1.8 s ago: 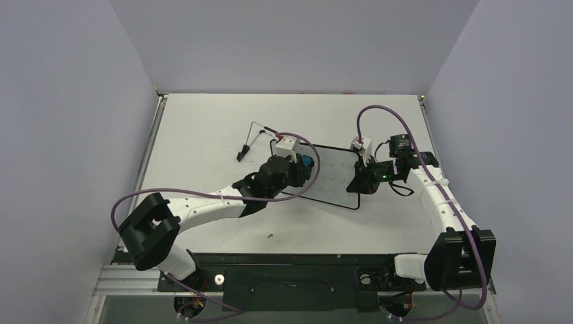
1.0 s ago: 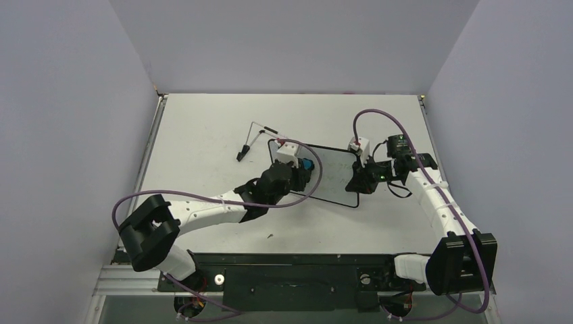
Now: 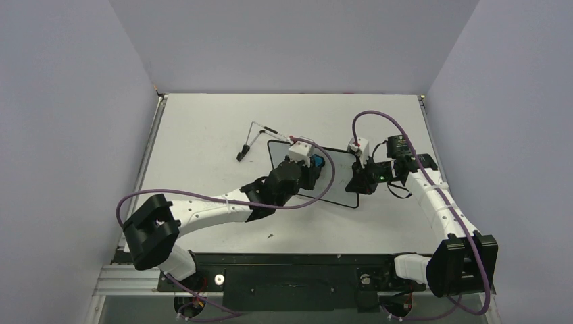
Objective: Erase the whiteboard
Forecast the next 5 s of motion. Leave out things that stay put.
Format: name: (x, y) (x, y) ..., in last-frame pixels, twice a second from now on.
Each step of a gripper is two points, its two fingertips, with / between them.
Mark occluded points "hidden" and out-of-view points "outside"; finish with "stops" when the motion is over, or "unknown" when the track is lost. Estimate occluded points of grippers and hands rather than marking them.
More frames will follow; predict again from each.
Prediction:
blue eraser: (318, 161) (298, 154) (315, 163) (316, 163) (316, 165) (318, 164) (324, 167) (323, 166) (319, 161) stops
robot's left gripper: (313, 165)/(317, 167) (295, 159)/(300, 159) (317, 172)/(321, 173) (309, 166)/(313, 168) (314, 170)/(318, 171) (313, 167)/(318, 169) (316, 170)/(321, 172) (318, 171)/(322, 173) (313, 166)/(317, 167) (314, 165)/(318, 167) (316, 161)/(320, 162)

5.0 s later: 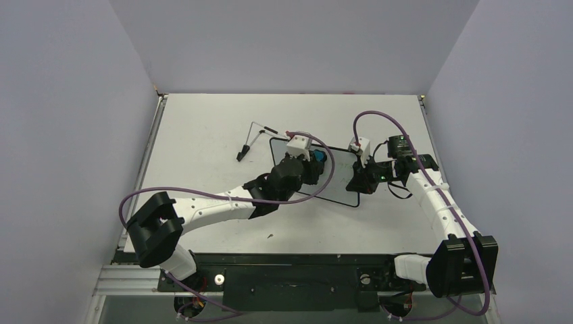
blue eraser: (320, 157) (317, 157) (322, 158) (327, 161) (320, 167) (315, 164) (320, 157) (322, 159) (319, 166) (326, 173) (321, 169)
robot's left gripper: (316, 161)/(321, 162) (312, 161)/(316, 162) (310, 162)/(315, 163) (324, 163)/(328, 165) (312, 173)/(316, 176) (310, 169)/(314, 171) (317, 161)/(322, 162) (318, 166)/(323, 167) (313, 171)/(318, 172) (320, 176)/(323, 179) (313, 169)/(317, 170)

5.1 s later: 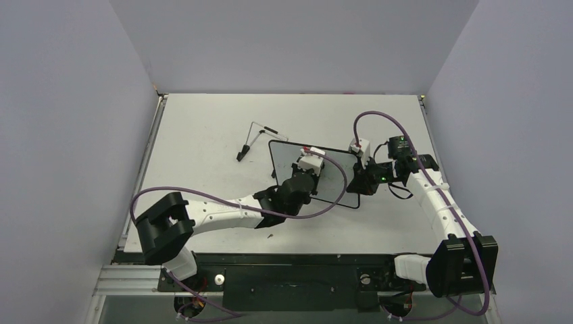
blue eraser: (318, 166) (336, 176) (333, 171) (331, 167) (331, 165) (336, 165) (342, 172) (346, 178) (345, 172) (341, 165) (338, 165)
robot's left gripper: (312, 167)/(316, 169) (331, 176)/(335, 179) (316, 166)/(321, 168) (327, 169)/(331, 172) (326, 167)/(330, 170) (333, 169)/(337, 172) (331, 167)/(335, 170) (337, 178)/(341, 182) (328, 170)/(332, 173) (337, 167)/(341, 170) (329, 167)/(334, 169)

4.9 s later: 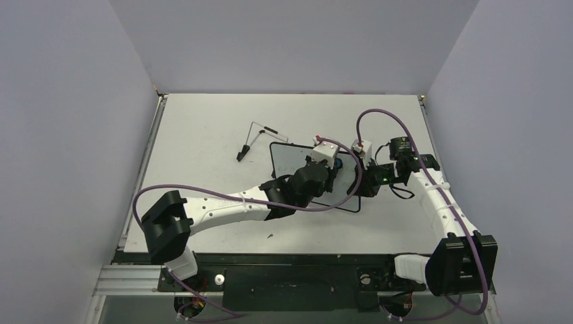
blue eraser: (337, 164) (345, 170) (344, 171) (333, 167) (342, 165) (333, 164) (341, 169) (338, 164) (330, 155) (313, 149) (292, 145)
robot's left gripper: (329, 167)/(334, 169) (342, 175)/(346, 177) (333, 175)/(337, 177) (329, 173)/(333, 175) (346, 169)/(350, 171) (327, 169)/(332, 170) (344, 176)/(348, 177) (339, 172)/(343, 173) (327, 160)/(331, 160) (336, 162)/(340, 163) (294, 153)/(298, 152)

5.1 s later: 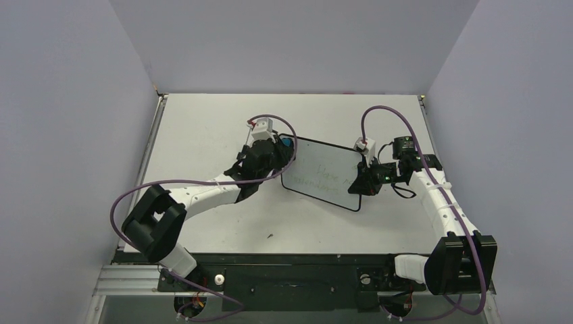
black-framed whiteboard: (321, 173) (320, 175) (319, 178) (316, 179) (312, 178) (309, 179) (305, 180) (299, 180) (293, 180) (294, 186) (293, 194)
blue eraser: (286, 143) (293, 150) (299, 157) (289, 165) (266, 174) (259, 180) (256, 185) (254, 187) (251, 188) (251, 182) (251, 173)
robot's left gripper: (287, 150)/(291, 149) (300, 157)/(304, 157) (320, 167)/(324, 168) (279, 167)/(283, 168) (262, 183)/(266, 183) (256, 167)/(260, 168) (256, 186)/(259, 186) (254, 196)/(257, 196) (251, 195)/(254, 195) (252, 179)/(255, 181) (252, 178)/(256, 179)
robot's right gripper: (349, 191)/(349, 190) (349, 191)/(349, 190) (348, 192)/(349, 191) (345, 193)/(345, 192) (343, 192)/(344, 191) (340, 193)/(340, 192) (337, 193)/(337, 192) (333, 192)/(334, 191) (330, 190)/(330, 188) (332, 196)/(332, 194) (337, 205)/(337, 202)

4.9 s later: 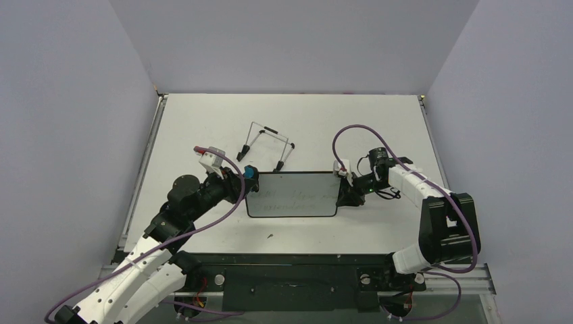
black-framed whiteboard: (293, 194) (292, 194) (278, 209) (273, 213) (273, 213) (273, 213) (282, 207) (290, 201) (306, 188) (310, 185) (312, 183)
blue eraser: (251, 173) (252, 176) (252, 186) (247, 195) (245, 195) (244, 194) (251, 193) (259, 193) (312, 205) (335, 202) (341, 205)
robot's left gripper: (252, 178)/(256, 179) (253, 182)/(256, 183) (253, 191)/(256, 192) (248, 202)/(251, 202) (247, 201)/(250, 200) (246, 201)/(249, 201) (246, 202)/(249, 202) (259, 199)/(262, 200) (311, 211)/(315, 213) (331, 205)/(335, 207) (339, 209)/(343, 211)
robot's right gripper: (337, 205)/(337, 202) (336, 207)/(336, 204) (333, 206)/(333, 203) (327, 210)/(327, 203) (303, 199)/(311, 193) (284, 199)/(291, 199) (284, 202)/(285, 202) (297, 191)/(298, 190) (309, 176)/(310, 176) stops

